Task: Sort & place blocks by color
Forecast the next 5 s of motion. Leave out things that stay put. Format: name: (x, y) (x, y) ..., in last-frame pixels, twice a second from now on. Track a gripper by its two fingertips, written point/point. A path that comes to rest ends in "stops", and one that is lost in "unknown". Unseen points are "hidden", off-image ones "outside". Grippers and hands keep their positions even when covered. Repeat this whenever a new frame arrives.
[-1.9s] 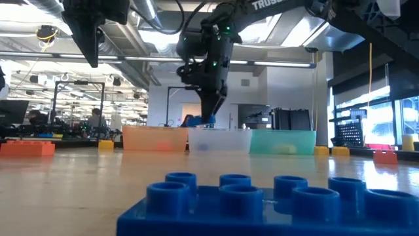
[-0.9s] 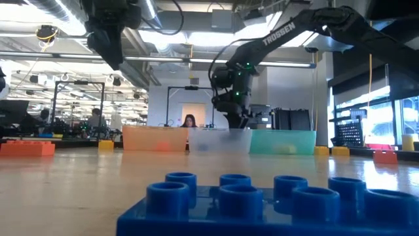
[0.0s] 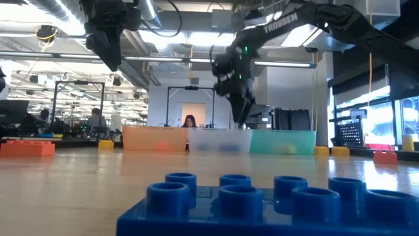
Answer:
long red block: (27, 148) (27, 148) (27, 148) (27, 148) (27, 148) (27, 148) (27, 148) (26, 148) (42, 142) (100, 113) (145, 96)
robot's left gripper: (116, 70)/(119, 64) (117, 67)/(116, 60) (100, 67)/(98, 58) (88, 81)/(92, 76) (65, 97)/(68, 97) (33, 118)/(27, 123) (27, 132)/(19, 140) (28, 144)/(18, 152) (39, 147)/(34, 151) (108, 111)/(109, 112) (149, 95)/(153, 95)
robot's right gripper: (235, 120)/(240, 122) (227, 59)/(226, 70) (235, 14)/(231, 33) outside/(244, 13) outside outside outside outside outside outside/(247, 11) (246, 3)/(243, 16)

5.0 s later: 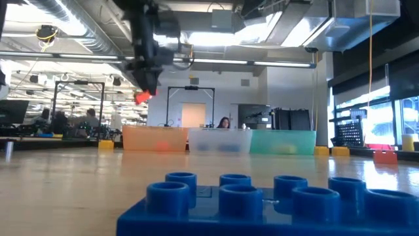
long red block: (145, 96) (145, 133) (147, 146) stops
small red block: (385, 157) (385, 157) (385, 157) (385, 157) (385, 157) (385, 157) (385, 157) (385, 157) (384, 157) (347, 145) (271, 88)
robot's left gripper: (149, 95)/(153, 95) (147, 130)/(150, 131) (146, 135)/(152, 137) (155, 87)/(161, 86) (155, 57)/(159, 53) (157, 52)/(160, 47) (156, 52)/(160, 47) (156, 52)/(160, 46) (156, 52)/(160, 46) (156, 51)/(161, 45) (162, 45)/(161, 38)
robot's right gripper: (246, 3)/(243, 16) (241, 3)/(238, 15) (241, 3)/(238, 15) (254, 10)/(251, 25) (313, 36)/(309, 51) (376, 100)/(383, 100) (390, 141)/(395, 139) (382, 158)/(386, 153) (381, 164)/(385, 161) (335, 147)/(339, 147) (262, 87)/(264, 90)

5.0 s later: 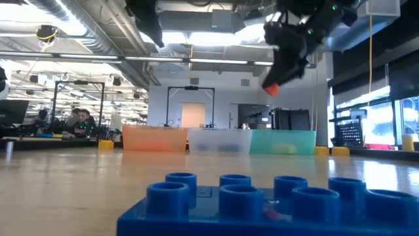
small red block: (271, 88) (254, 55) (245, 29) (242, 28) (240, 29) (240, 29) (239, 30) (238, 32) (237, 35) (213, 53) (176, 82)
robot's left gripper: (162, 45)/(161, 38) (195, 9)/(185, 11) (222, 1)/(212, 9) (238, 3)/(227, 12) (242, 3)/(229, 11) (240, 5)/(228, 13) (248, 24)/(236, 33) (249, 26)/(242, 32) (244, 32)/(239, 35) (220, 57)/(215, 60) (177, 82)/(178, 82)
robot's right gripper: (262, 87)/(264, 90) (241, 46)/(241, 54) (239, 16)/(235, 29) (236, 19)/(231, 32) (234, 22)/(230, 35) (234, 21)/(230, 34) (235, 18)/(230, 31) (236, 19)/(231, 32) (236, 18)/(230, 37) (260, 19)/(254, 35) (267, 50)/(270, 57)

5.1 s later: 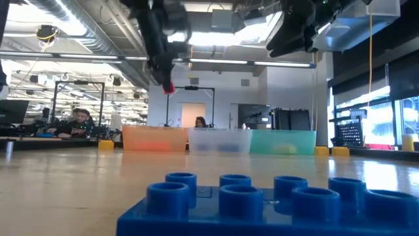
small red block: (168, 88) (161, 124) (151, 145) (151, 145) (151, 145) (151, 145) (151, 145) (151, 145) (151, 145) (147, 145) (142, 145)
orange bin: (155, 138) (155, 138) (155, 138) (155, 138) (155, 138) (155, 138) (155, 138) (155, 138) (154, 138) (151, 138) (147, 138)
translucent white bin: (220, 141) (220, 141) (220, 141) (220, 141) (220, 141) (220, 141) (220, 141) (220, 141) (220, 141) (217, 141) (211, 140)
robot's left gripper: (169, 91)/(170, 91) (158, 124)/(161, 125) (155, 133)/(159, 135) (165, 78)/(167, 77) (146, 54)/(147, 50) (147, 53)/(148, 50) (147, 55)/(148, 54) (145, 61)/(146, 61) stops
robot's right gripper: (266, 51)/(270, 57) (266, 51)/(270, 57) (267, 51)/(270, 58) (283, 51)/(283, 57) (300, 66)/(310, 70) (321, 85)/(336, 84) (324, 112)/(339, 111) (332, 136)/(347, 132) (339, 148)/(354, 143) (333, 149)/(347, 144) (317, 143)/(328, 139)

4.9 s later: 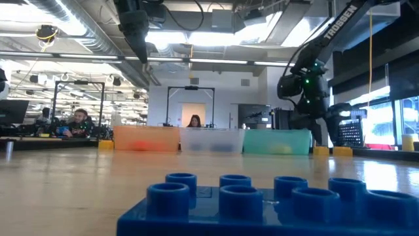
small yellow block: (321, 151) (321, 151) (321, 151) (321, 151) (315, 147) (302, 136) (290, 125) (289, 126) (293, 139) (295, 149) (295, 149)
robot's right gripper: (321, 144)/(332, 139) (313, 145)/(326, 144) (314, 150)/(327, 149) (314, 151)/(325, 150) (317, 150)/(326, 149) (310, 129)/(317, 127) (281, 115)/(287, 115) (283, 129)/(289, 129) (285, 130)/(293, 129) (289, 127)/(297, 126) (320, 113)/(331, 110)

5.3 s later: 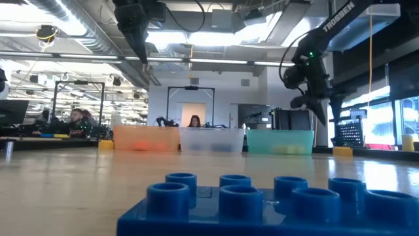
long yellow block: (342, 151) (342, 151) (342, 151) (342, 151) (344, 151) (353, 152) (359, 153) stops
robot's right gripper: (325, 125)/(337, 123) (327, 134)/(340, 132) (345, 141)/(357, 138) (349, 144)/(362, 141) (341, 145)/(353, 143) (346, 148)/(358, 144) (358, 146)/(372, 139) (357, 140)/(370, 133) (333, 135)/(345, 131) (346, 144)/(360, 140) (353, 152)/(369, 148)

